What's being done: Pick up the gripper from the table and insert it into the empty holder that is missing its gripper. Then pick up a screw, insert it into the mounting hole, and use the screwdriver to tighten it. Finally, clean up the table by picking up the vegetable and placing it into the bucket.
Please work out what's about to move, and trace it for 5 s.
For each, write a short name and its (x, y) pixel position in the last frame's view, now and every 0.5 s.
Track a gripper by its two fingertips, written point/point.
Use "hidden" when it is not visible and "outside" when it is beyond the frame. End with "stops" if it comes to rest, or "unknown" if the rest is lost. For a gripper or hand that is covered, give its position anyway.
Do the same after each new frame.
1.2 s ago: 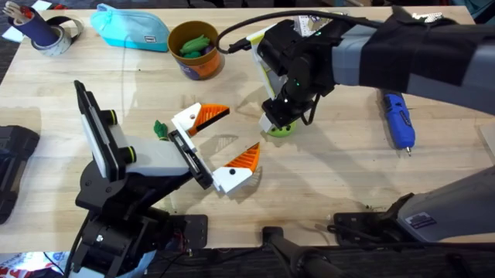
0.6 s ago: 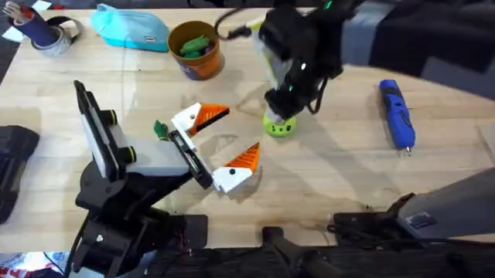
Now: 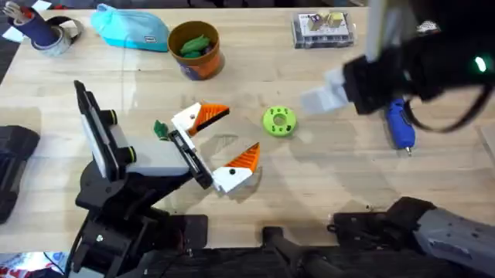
robot's right gripper: (310, 98)/(354, 79) (282, 127)/(313, 111) (282, 131)/(293, 124) (282, 132)/(290, 127) (287, 129)/(287, 129) (292, 114)/(292, 114) (247, 84)/(247, 84) (199, 107)/(199, 107) (190, 112)/(190, 112) stops

